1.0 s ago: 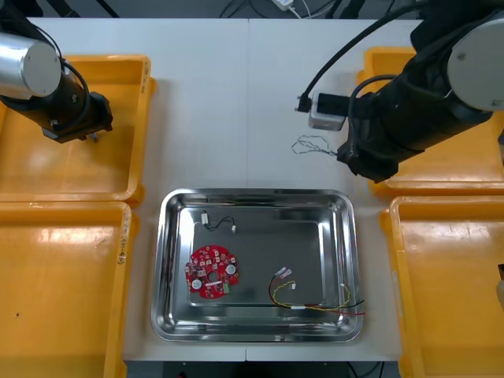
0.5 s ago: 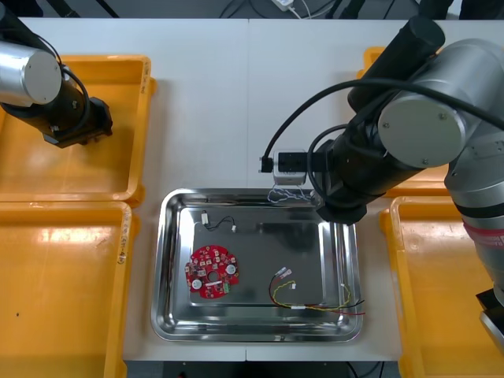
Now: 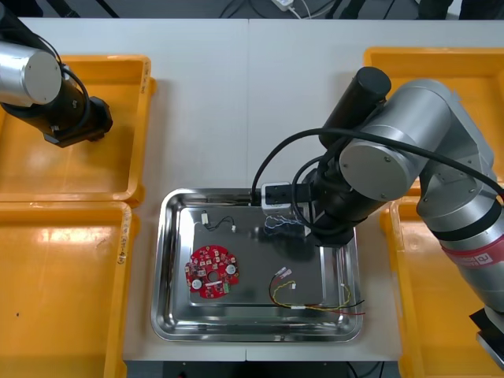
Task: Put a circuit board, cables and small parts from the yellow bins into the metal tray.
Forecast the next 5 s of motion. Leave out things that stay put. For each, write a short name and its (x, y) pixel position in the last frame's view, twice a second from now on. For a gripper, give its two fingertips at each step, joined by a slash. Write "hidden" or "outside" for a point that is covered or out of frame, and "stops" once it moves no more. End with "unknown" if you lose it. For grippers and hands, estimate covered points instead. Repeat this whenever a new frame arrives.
robot's left gripper: (100, 135)/(96, 137) (98, 140)/(93, 141) (86, 136)/(81, 137) (82, 129)/(77, 130) (84, 123)/(78, 124) (95, 120)/(88, 120) (131, 124)/(125, 125) (169, 145)/(163, 146) (204, 177)/(198, 178) (217, 205)/(212, 206) (223, 217)/(218, 218)
robot's right gripper: (308, 224)/(308, 223) (302, 218)/(302, 218) (302, 231)/(302, 217) (303, 237)/(303, 212) (313, 222)/(313, 195) (355, 185)/(366, 160) (415, 149)/(438, 131) (464, 137)/(497, 133) (501, 151)/outside (502, 153)/outside (501, 155)/outside

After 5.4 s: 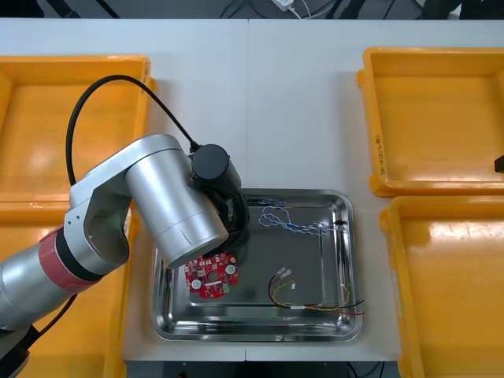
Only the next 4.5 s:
robot's left gripper: (224, 218)/(218, 219) (235, 215)/(210, 221) (237, 214)/(212, 220) (231, 211)/(204, 219) (193, 199)/(165, 207) (154, 170)/(125, 177) (106, 172)/(76, 174) (57, 171)/(27, 174) (24, 189)/outside (3, 195)/outside

